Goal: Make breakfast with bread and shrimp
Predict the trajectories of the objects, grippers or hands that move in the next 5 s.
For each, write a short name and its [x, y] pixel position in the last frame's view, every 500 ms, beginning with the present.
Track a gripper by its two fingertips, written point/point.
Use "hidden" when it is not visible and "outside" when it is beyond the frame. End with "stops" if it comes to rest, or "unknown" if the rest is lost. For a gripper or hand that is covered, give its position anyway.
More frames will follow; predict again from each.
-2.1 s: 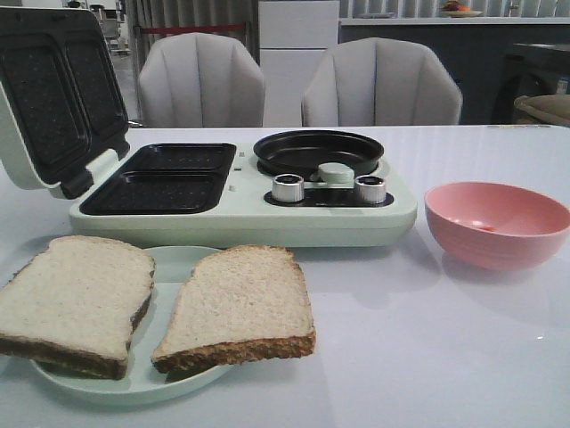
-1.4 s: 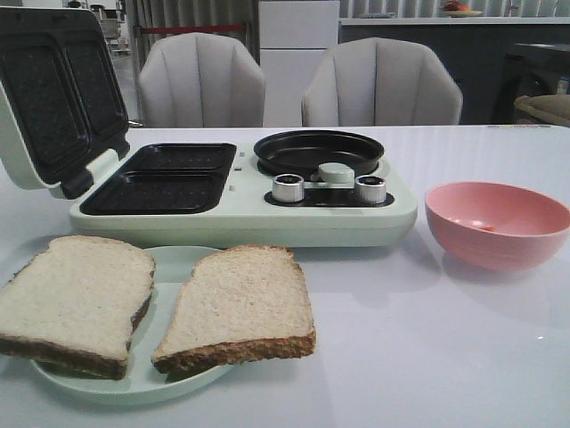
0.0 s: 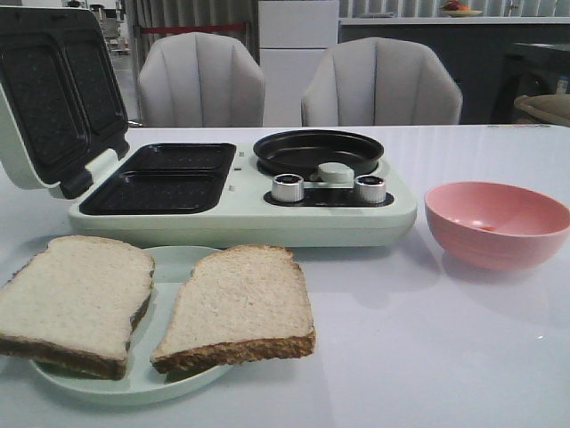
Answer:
bread slice: [73, 305] [73, 305] [73, 305] [73, 305] [73, 305] [73, 305] [77, 302] [91, 270] [106, 168] [122, 72] [165, 73]
robot's left gripper: outside outside outside outside outside outside [17, 295]/outside [20, 308]/[9, 333] [17, 202]/[12, 225] [51, 47]/[51, 67] [120, 55]/[121, 70]

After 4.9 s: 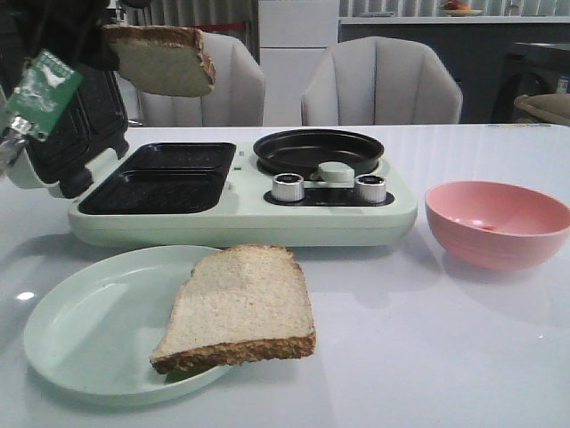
bread slice: [159, 61] [187, 110] [187, 129] [183, 142] [189, 149] stops
robot's left gripper: [105, 39]/[106, 56] [146, 91]/[147, 104] [152, 141]/[153, 153] [144, 136]/[147, 171] [135, 117]/[150, 154] [113, 43]/[143, 77] outside outside outside outside outside

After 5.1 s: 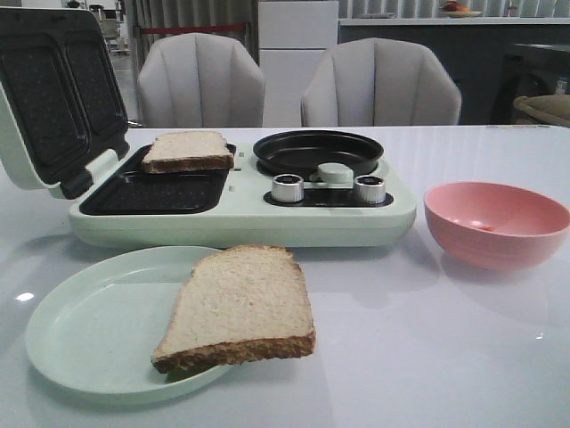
bread slice: [240, 308] [240, 308] [240, 308] [240, 308] [240, 308] [240, 308] [239, 308] [224, 302] [158, 160] [155, 134] [152, 153]
robot's right gripper: outside outside outside [432, 193]/[509, 232] [311, 236]/[371, 283] [268, 263]/[319, 310] [244, 268]/[296, 313] [250, 284]/[269, 300] [179, 104]/[196, 127] [163, 59]/[180, 75] [162, 126]/[177, 139]

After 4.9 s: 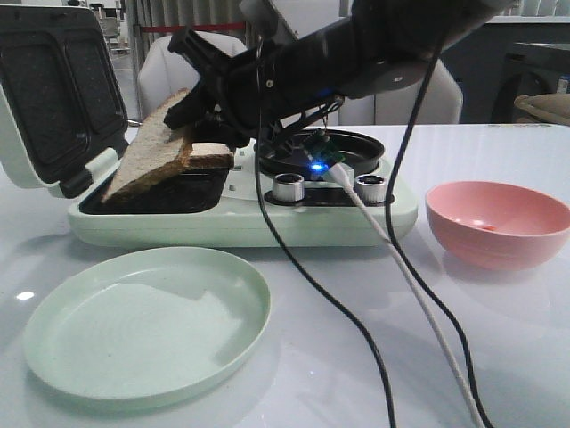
bread slice: [151, 149] [155, 165] [158, 174] stops
robot's right gripper: [165, 112]/[180, 126] [156, 136]/[189, 163] [162, 61]/[212, 86] [240, 5]/[298, 16] outside outside outside outside outside stops

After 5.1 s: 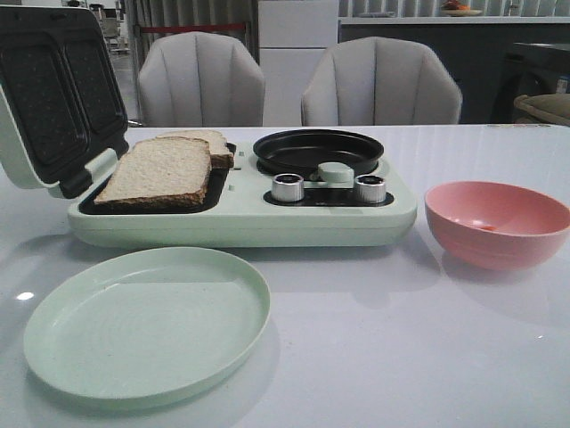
sandwich maker lid: [57, 100] [57, 100] [57, 100] [94, 116] [154, 144] [155, 147] stops
robot's left gripper: outside outside outside [11, 35]/[16, 19] [147, 76]/[153, 69] [159, 121]/[166, 118] [158, 149]/[165, 146] [83, 58]/[89, 57] outside outside outside

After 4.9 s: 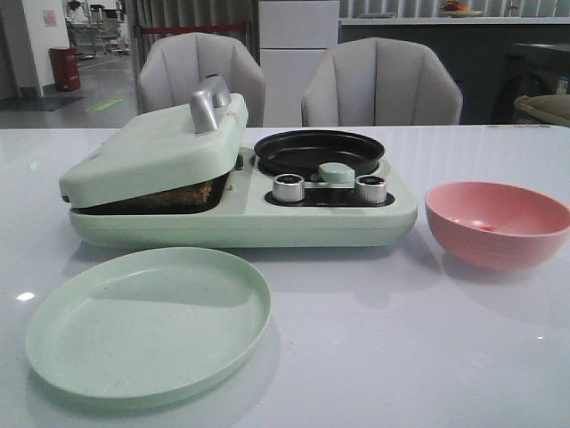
pink bowl: [497, 225] [497, 225] [497, 225] [497, 225] [497, 225] [497, 225] [479, 202] [445, 138] [374, 78] [337, 68] [316, 62]
shrimp: [486, 235] [486, 235] [486, 235] [486, 235] [486, 235] [486, 235] hidden hidden [367, 104] [333, 101] [314, 100]
robot's right gripper: outside outside outside outside [560, 100]/outside [522, 185]/outside [526, 216]/[544, 219] [518, 158]/[535, 161] [413, 71]/[428, 73] [378, 44]/[392, 44] [342, 30]/[354, 22]

